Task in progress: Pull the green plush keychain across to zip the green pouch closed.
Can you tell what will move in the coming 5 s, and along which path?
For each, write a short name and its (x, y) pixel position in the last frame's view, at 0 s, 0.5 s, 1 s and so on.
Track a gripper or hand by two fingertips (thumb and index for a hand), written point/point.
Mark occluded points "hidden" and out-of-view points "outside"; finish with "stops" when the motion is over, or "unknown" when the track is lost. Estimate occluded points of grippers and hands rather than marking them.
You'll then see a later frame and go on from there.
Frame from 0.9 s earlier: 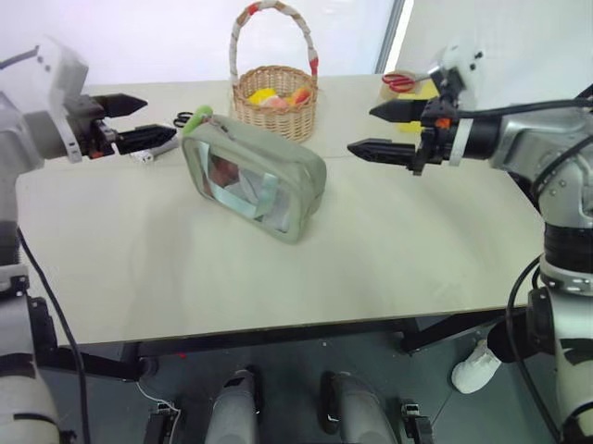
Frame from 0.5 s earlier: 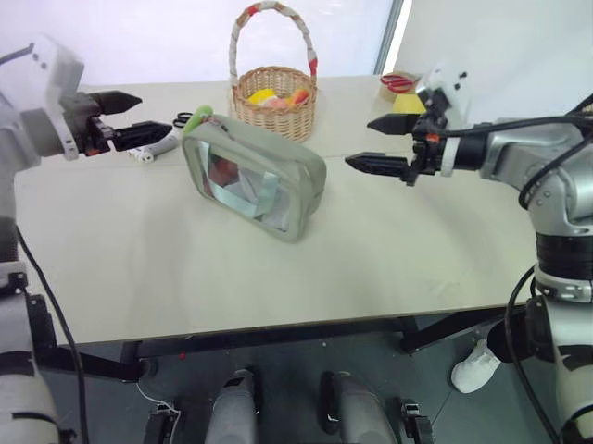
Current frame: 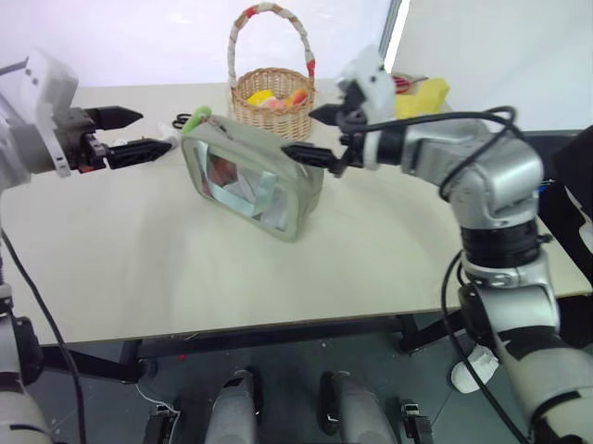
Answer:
green zip pouch: (253, 177) (253, 177) (256, 181) (259, 184) (254, 189) stops
green plush keychain: (196, 120) (196, 120) (192, 135) (188, 150) stops
left gripper: (144, 116)/(172, 145) (152, 128)/(181, 158) (150, 125)/(180, 155) (149, 122)/(180, 153) (155, 120)/(185, 152) (138, 120)/(171, 149) (147, 128)/(180, 151) (169, 139)/(198, 157) (167, 140)/(194, 158) (171, 142)/(193, 157) (176, 144)/(192, 156)
right gripper: (309, 113)/(281, 149) (278, 148)/(257, 184) (287, 156)/(273, 181) (296, 163)/(289, 178) (291, 168)/(286, 179) (309, 155)/(305, 187) (308, 173)/(305, 195) (299, 192)/(296, 196) (299, 178)/(297, 183) (300, 178)/(297, 186) (301, 179)/(297, 188)
human hand: outside outside outside (522, 141)/(524, 153) (549, 164)/(553, 177) (550, 156)/(554, 169) (536, 144)/(539, 154) (521, 139)/(525, 150) (538, 153)/(544, 165) (533, 146)/(538, 157) (528, 138)/(533, 149)

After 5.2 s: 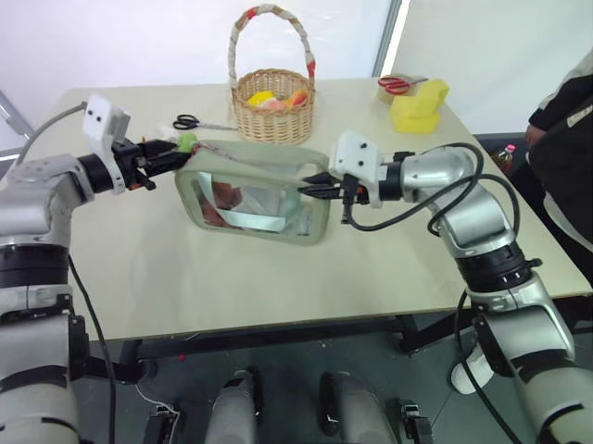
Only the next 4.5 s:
green zip pouch: (253, 191) (252, 191) (251, 191) (251, 191) (251, 191) (255, 191) (259, 191) (261, 191) (263, 190) (269, 187)
green plush keychain: (184, 148) (208, 144) (233, 144) (238, 146) (238, 145) (241, 145) (245, 147) (254, 145) (281, 135) (352, 172)
left gripper: (178, 144)/(192, 155) (198, 147)/(204, 154) (220, 145)/(225, 154) (210, 144)/(225, 172) (189, 161)/(205, 184) (191, 176)/(199, 185) (193, 184)/(200, 190) (195, 184)/(201, 190) (197, 184)/(204, 190) (204, 185)/(212, 191)
right gripper: (301, 179)/(297, 190) (301, 179)/(296, 189) (300, 179)/(296, 188) (300, 178)/(295, 188) (299, 178)/(294, 188) (298, 142)/(291, 167) (291, 101)/(279, 143) (268, 129)/(251, 148) (283, 127)/(280, 133) (350, 170)/(348, 175)
human hand: (526, 135)/(531, 146) (535, 148)/(539, 160) (549, 163)/(554, 177) (540, 156)/(545, 169) (520, 138)/(523, 149) (530, 147)/(534, 159) (544, 160)/(550, 173) (531, 146)/(536, 159) (518, 147)/(523, 159) (536, 168)/(543, 182)

